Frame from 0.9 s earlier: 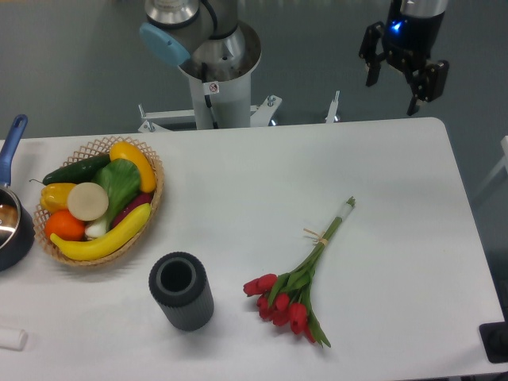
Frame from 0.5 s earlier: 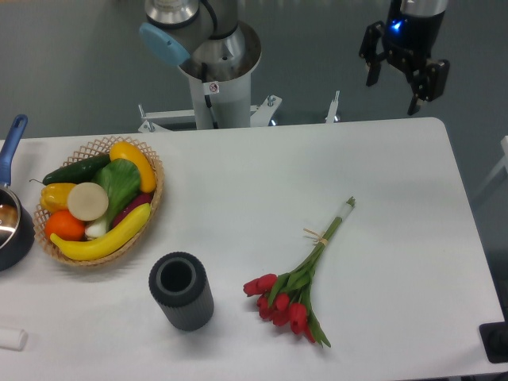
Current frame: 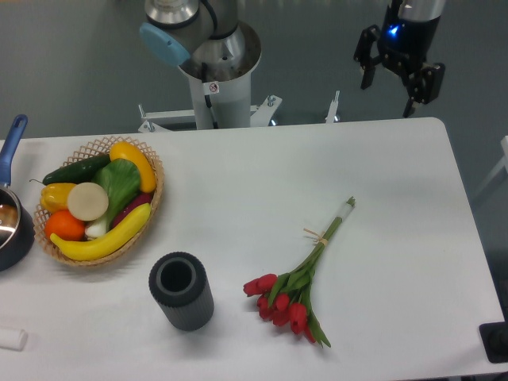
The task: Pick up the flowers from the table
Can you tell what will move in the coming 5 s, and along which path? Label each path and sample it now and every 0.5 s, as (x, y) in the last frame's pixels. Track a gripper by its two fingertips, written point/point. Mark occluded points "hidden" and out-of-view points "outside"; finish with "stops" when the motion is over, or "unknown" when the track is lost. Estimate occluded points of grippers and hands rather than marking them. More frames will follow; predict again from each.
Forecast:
red tulip bouquet: (300, 279) (300, 279) (300, 279) (300, 279) (300, 279) (300, 279) (300, 279) (300, 279) (300, 279) (301, 280) (313, 282)
gripper: (406, 113)/(368, 87) (388, 139)/(347, 114) (362, 185)/(322, 159) (343, 213)/(306, 187) (333, 237)/(298, 212) (334, 260)/(297, 236) (330, 273)/(294, 250) (328, 274)/(292, 251) (319, 274)/(296, 259) (312, 271)/(302, 265) (322, 271)/(313, 266)

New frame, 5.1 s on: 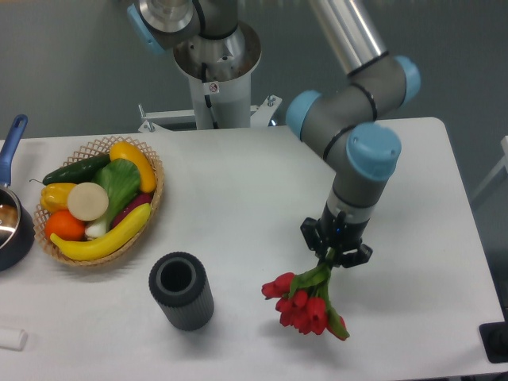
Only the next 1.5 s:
red tulip bouquet: (317, 283) (334, 272) (329, 241) (330, 228)
gripper: (329, 269)/(320, 264) (351, 257)/(340, 254) (332, 227)/(319, 223) (335, 221)/(322, 217)

